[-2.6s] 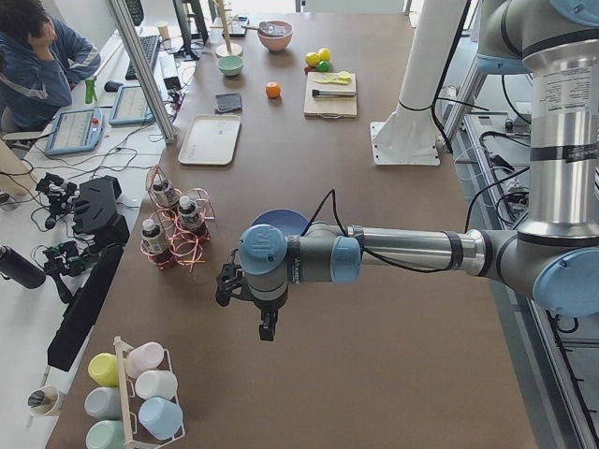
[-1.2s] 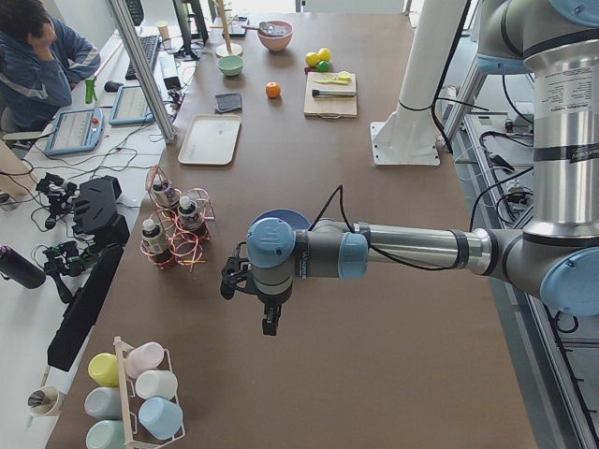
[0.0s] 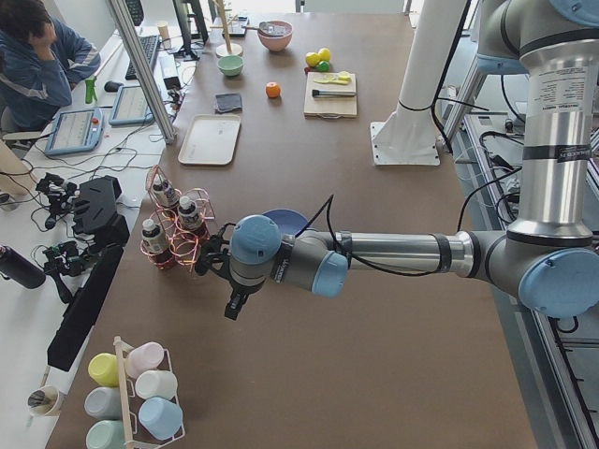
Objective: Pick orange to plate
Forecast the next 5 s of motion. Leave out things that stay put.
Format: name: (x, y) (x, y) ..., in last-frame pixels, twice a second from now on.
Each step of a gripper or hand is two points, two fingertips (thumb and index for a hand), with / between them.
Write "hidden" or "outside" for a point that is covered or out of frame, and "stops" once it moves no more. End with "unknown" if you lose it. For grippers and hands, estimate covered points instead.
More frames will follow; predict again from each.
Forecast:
blue plate: (282, 236) (282, 236) (282, 236) (282, 236) (282, 236) (282, 236) (281, 226) (279, 206) (277, 187) (280, 163) (283, 138)
robot's left gripper: (235, 310)/(251, 278) (230, 297)/(248, 267) (235, 296)/(250, 266) (245, 288)/(256, 258) (260, 282)/(267, 255) (270, 273)/(276, 249) (269, 273)/(273, 254) (270, 261)/(271, 255) (272, 229)/(272, 228) (272, 178)/(272, 177) (283, 157)/(283, 156)
robot's right gripper: (301, 6)/outside (298, 3)/outside (297, 1)/outside (295, 4)/outside (293, 15)/(293, 7) (290, 23)/(291, 16) stops

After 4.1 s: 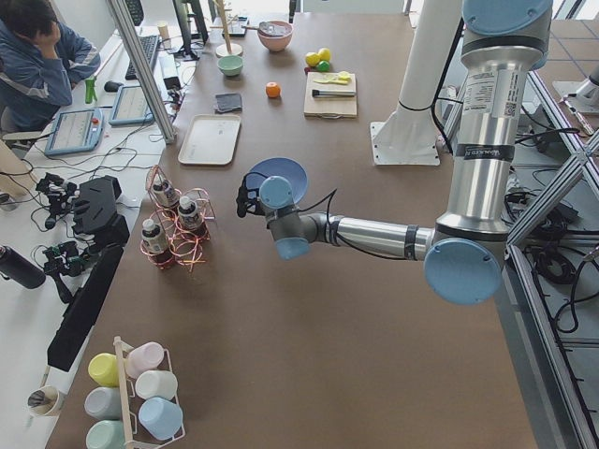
blue plate: (277, 182) (280, 157) (284, 134) stops
robot's left gripper: (271, 214)/(271, 213) (272, 171)/(272, 170) (285, 156)/(285, 155) (284, 157)/(284, 157) (278, 159)/(278, 148) (259, 183)/(262, 161) (237, 229)/(247, 203) (247, 292)/(258, 262) (253, 302)/(264, 270) stops
robot's right gripper: (290, 23)/(290, 16) (290, 23)/(290, 16) (290, 24)/(290, 16) (290, 24)/(290, 16) (287, 25)/(288, 18) (279, 45)/(279, 36) (274, 66)/(275, 57) (269, 81)/(270, 71) (269, 91)/(270, 80) (272, 95)/(272, 84) (273, 97)/(273, 86)

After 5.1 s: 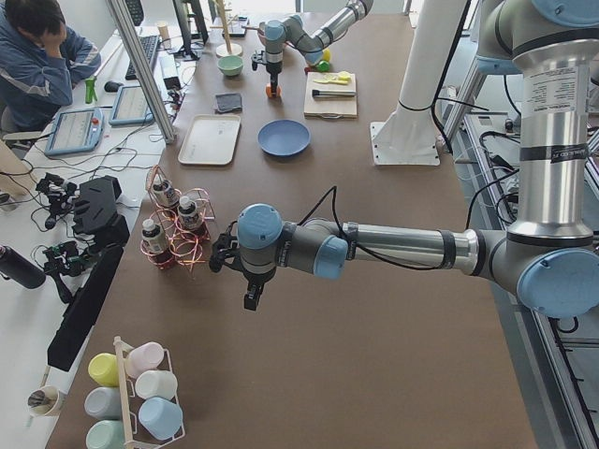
orange: (272, 90) (275, 102) (277, 114) (279, 125) (281, 130) (283, 135) stops
robot's left gripper: (254, 303)/(264, 271) (254, 303)/(264, 272) (258, 306)/(267, 274) (262, 310)/(271, 278) (263, 311)/(272, 279) (265, 313)/(273, 281) (277, 323)/(282, 290) (281, 327)/(285, 294) stops
robot's right gripper: (273, 97)/(273, 86) (268, 97)/(270, 89) (270, 111)/(276, 103) (276, 135)/(283, 126) (281, 142)/(289, 132) (281, 142)/(288, 132) (270, 129)/(277, 116) (255, 81)/(260, 69) (268, 32)/(267, 21) (290, 9)/outside (299, 1)/outside

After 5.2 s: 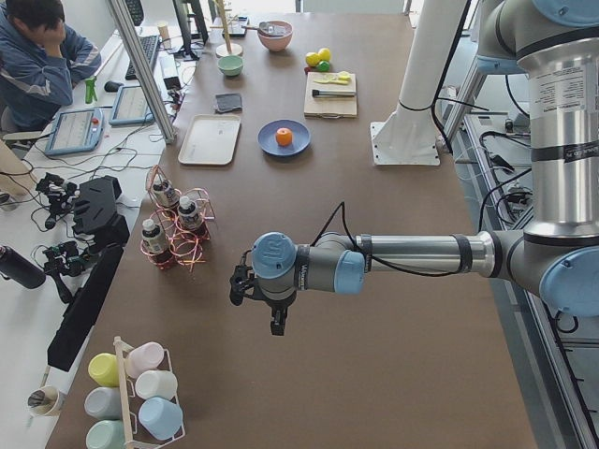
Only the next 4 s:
human hand: (41, 29)/(59, 21) (36, 25)/(52, 16) (28, 25)/(43, 17) (17, 27)/(33, 22) (16, 27)/(31, 24) stops

